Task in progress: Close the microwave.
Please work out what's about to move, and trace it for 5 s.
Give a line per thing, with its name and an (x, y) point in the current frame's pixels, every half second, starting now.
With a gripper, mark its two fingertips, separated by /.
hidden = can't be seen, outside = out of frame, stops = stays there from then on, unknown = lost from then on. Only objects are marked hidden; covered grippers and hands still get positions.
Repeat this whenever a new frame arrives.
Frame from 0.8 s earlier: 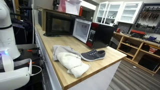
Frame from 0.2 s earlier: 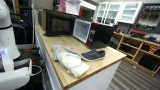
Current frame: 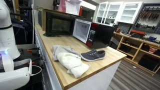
red and black microwave door: (60, 25) (60, 25) (60, 25) (60, 25) (60, 25) (60, 25) (60, 25) (61, 25) (61, 26) (62, 26) (65, 27)
gripper: (57, 9)/(54, 10) (60, 7)/(57, 9) (62, 5)/(58, 7) (62, 6)/(57, 7) (59, 8)/(54, 8) (58, 14)/(53, 13) (57, 17)/(53, 17) (55, 17)/(54, 17) (56, 19)/(56, 19) (57, 20)/(57, 20) (63, 21)/(63, 21)

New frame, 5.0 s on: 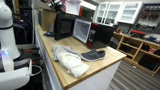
red and black microwave door: (65, 27) (70, 29) (75, 30) (79, 31) stops
gripper: (63, 21)/(63, 21) (67, 22)/(67, 22) (74, 24)/(74, 24) (80, 25)/(80, 26) (82, 25)/(82, 25) (82, 26)/(82, 26) (74, 30)/(74, 30) (70, 25)/(66, 26) (68, 13)/(62, 14) (66, 14)/(62, 14) (66, 13)/(65, 13)

